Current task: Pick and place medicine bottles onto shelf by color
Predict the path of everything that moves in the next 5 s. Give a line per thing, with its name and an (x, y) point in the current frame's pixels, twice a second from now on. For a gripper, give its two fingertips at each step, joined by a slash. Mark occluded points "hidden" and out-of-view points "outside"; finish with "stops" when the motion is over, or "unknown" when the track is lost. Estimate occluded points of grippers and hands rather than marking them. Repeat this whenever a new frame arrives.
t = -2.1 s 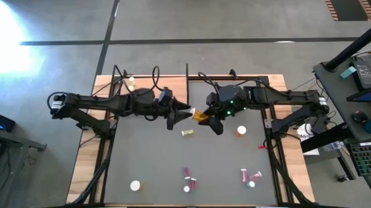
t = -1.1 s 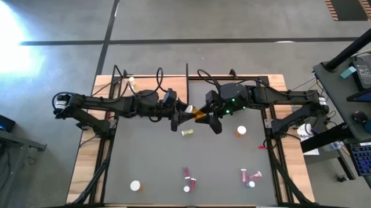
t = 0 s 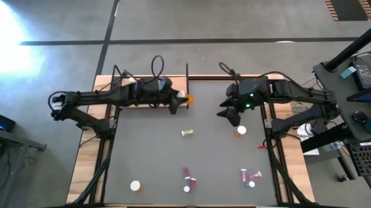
orange medicine bottle with white cap: (186, 97) hidden hidden hidden hidden hidden hidden (146, 81) (146, 81) hidden (146, 81)
robot's left gripper: (184, 94)/(188, 98) (157, 85)/(163, 88) (150, 81)/(155, 85) (144, 78)/(150, 82) (146, 77)/(151, 80) (146, 80)/(151, 83) (146, 79)/(151, 82) (142, 77)/(150, 80) (148, 72)/(155, 76) (159, 78)/(164, 83) (180, 96)/(182, 101)
robot's right gripper: (217, 114)/(219, 106) (224, 98)/(230, 91) (224, 94)/(231, 88) (222, 95)/(229, 89) (219, 98)/(225, 91) (219, 98)/(225, 91) (219, 97)/(226, 91) (220, 97)/(227, 90) (220, 100)/(226, 93) (219, 100)/(225, 93) (211, 98)/(216, 90)

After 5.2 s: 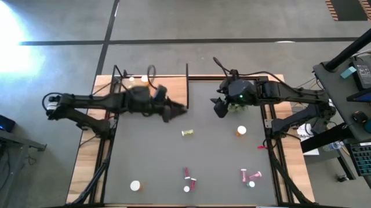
pink medicine bottle with white cap: (244, 176) (244, 176) (244, 176) (244, 176) hidden hidden hidden hidden hidden (216, 152) (205, 129)
robot's left gripper: (185, 108)/(188, 112) (178, 156)/(184, 158) (176, 164)/(184, 166) (174, 161)/(181, 165) (168, 158)/(174, 164) (166, 157)/(171, 163) (166, 157)/(171, 163) (166, 157)/(171, 163) (168, 151)/(172, 160) (182, 141)/(182, 152) (187, 123)/(190, 134)
robot's right gripper: (210, 100)/(215, 92) (226, 120)/(228, 111) (244, 133)/(250, 126) (245, 160)/(253, 156) (243, 174)/(252, 171) (239, 179)/(248, 176) (239, 180)/(245, 177) (240, 179)/(244, 177) (230, 170)/(233, 168) (207, 157)/(208, 155) (196, 129)/(197, 126)

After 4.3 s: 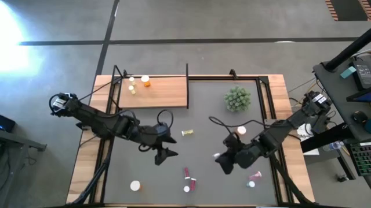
pink medicine bottle with white cap: (219, 160) (209, 137) (199, 114) (195, 103) stops
robot's left gripper: (177, 143)/(178, 154) (186, 134)/(187, 146) (189, 108)/(193, 117) (191, 101)/(194, 110) (192, 104)/(194, 110) (193, 105)/(195, 111) (194, 107)/(195, 113) (194, 107)/(194, 110) (194, 107)/(195, 110) (194, 106)/(195, 109) (194, 104)/(195, 109)
robot's right gripper: (215, 162)/(217, 160) (200, 140)/(200, 137) (195, 112)/(196, 108) (194, 102)/(195, 99) (194, 102)/(194, 98) (193, 101)/(193, 97) (192, 101)/(193, 97) (192, 101)/(193, 98) (192, 106)/(192, 101) stops

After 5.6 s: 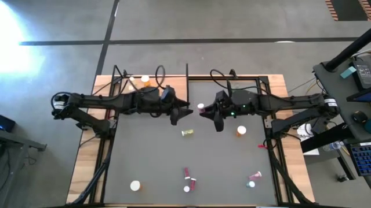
pink medicine bottle with white cap: (202, 110) (197, 112) (191, 114) (190, 114) (190, 113) (187, 110) (178, 102) hidden hidden hidden hidden
robot's left gripper: (190, 105)/(193, 111) (188, 113)/(191, 118) (187, 113)/(190, 118) (186, 114)/(188, 118) (186, 114)/(188, 116) (186, 107)/(187, 109) (171, 94)/(173, 95) (163, 89)/(166, 91) (162, 83)/(164, 85) (159, 81)/(162, 83) (159, 80)/(161, 83)
robot's right gripper: (200, 113)/(201, 111) (195, 118)/(196, 115) (186, 121)/(187, 117) (185, 121)/(186, 117) (185, 121)/(186, 117) (197, 119)/(198, 111) (211, 107)/(214, 100) (211, 107)/(215, 99) (211, 107)/(214, 100) (211, 104)/(215, 96) (211, 104)/(215, 96)

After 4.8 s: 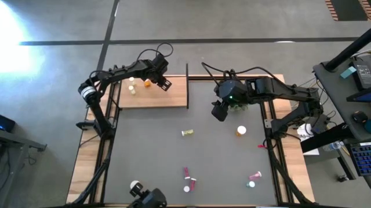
robot's left gripper: (159, 80)/(162, 82) (157, 80)/(160, 82) (157, 80)/(160, 82) (157, 79)/(160, 82) (157, 81)/(159, 83) (157, 81)/(160, 83) (158, 80)/(160, 82) (157, 79)/(161, 83) (158, 80)/(162, 84) (159, 83)/(161, 86) (159, 87)/(158, 91)

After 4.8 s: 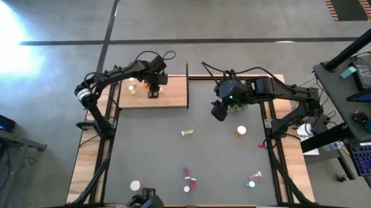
pink medicine bottle with white cap: (158, 86) hidden hidden hidden hidden (167, 84) (173, 66) (180, 74) (181, 72) (182, 80) (185, 82)
robot's left gripper: (158, 85)/(158, 89) (159, 86)/(158, 90) (162, 86)/(160, 89) (162, 88)/(160, 91) (162, 86)/(160, 90) (169, 86)/(169, 90) (175, 63)/(177, 67) (181, 74)/(183, 78) (181, 66)/(182, 71) (184, 76)/(184, 81) (187, 77)/(187, 82)
robot's right gripper: (210, 103)/(215, 96) (210, 104)/(215, 96) (210, 103)/(215, 97) (210, 103)/(215, 97) (210, 103)/(215, 97) (207, 102)/(212, 95) (198, 101)/(202, 94) (190, 104)/(194, 97) (187, 90)/(191, 81) (186, 89)/(189, 79) (185, 87)/(187, 79)

